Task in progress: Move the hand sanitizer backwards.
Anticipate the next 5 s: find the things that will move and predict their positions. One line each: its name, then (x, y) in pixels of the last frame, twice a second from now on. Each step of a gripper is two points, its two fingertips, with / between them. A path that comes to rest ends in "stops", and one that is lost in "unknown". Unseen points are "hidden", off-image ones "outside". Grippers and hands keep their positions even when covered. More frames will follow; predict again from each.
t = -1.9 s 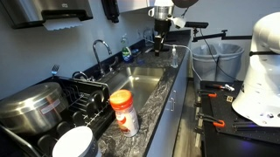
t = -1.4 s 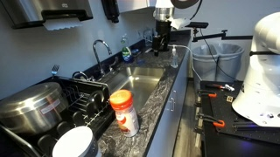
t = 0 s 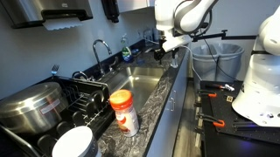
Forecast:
gripper: (173, 58)/(161, 64) (173, 57)/(161, 62) (178, 55)/(165, 59) (182, 55)/(170, 58) (181, 54)/(169, 57) (181, 54)/(169, 58) (180, 56)/(169, 59) (177, 57)/(169, 60) (174, 56)/(169, 58) stops

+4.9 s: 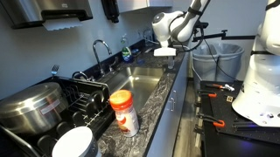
clear hand sanitizer bottle: (171, 59) (171, 59) (172, 55) (172, 51) (167, 51) (162, 55) (160, 55) (159, 55) stops
gripper: (174, 59)/(169, 59) (174, 59)/(169, 59) (175, 54)/(170, 54) (174, 51)/(170, 50) (169, 51)/(166, 50) (164, 55)/(161, 54) (162, 55)/(158, 54) (161, 54)/(157, 54) (161, 56)/(156, 55) stops

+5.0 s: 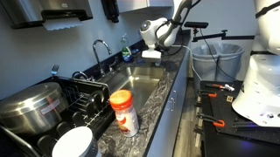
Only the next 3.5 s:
gripper: (161, 57)/(156, 56) (162, 57)/(155, 56) (162, 56)/(152, 55) (158, 56)/(147, 55) (160, 56)/(148, 57) (167, 54)/(155, 58) (168, 50)/(158, 56) (168, 48)/(159, 55)

